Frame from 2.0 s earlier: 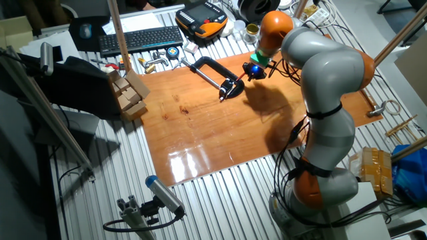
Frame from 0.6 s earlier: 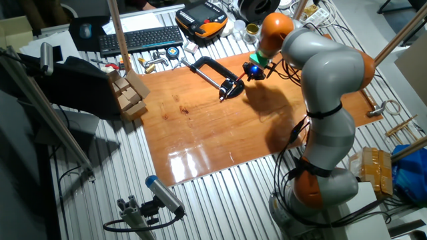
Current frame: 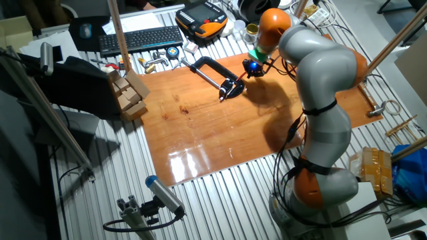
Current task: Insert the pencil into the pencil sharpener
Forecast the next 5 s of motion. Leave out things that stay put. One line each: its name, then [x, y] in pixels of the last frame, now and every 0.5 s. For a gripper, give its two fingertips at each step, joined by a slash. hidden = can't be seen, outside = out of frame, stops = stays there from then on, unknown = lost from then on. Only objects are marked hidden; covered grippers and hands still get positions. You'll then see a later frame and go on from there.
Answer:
gripper: [248, 78]/[248, 78] [247, 75]/[247, 75] [247, 75]/[247, 75] [247, 75]/[247, 75] [247, 75]/[247, 75] [246, 74]/[246, 74] [245, 74]/[245, 74] [244, 73]/[244, 73] [245, 72]/[245, 72] [243, 70]/[247, 73] [242, 70]/[248, 74]

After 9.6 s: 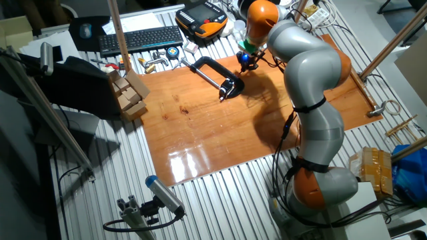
gripper: [242, 70]/[243, 71] [241, 69]/[243, 70] [239, 70]/[240, 71] [238, 72]/[239, 73] [237, 73]/[238, 74] [237, 74]/[238, 75] stops

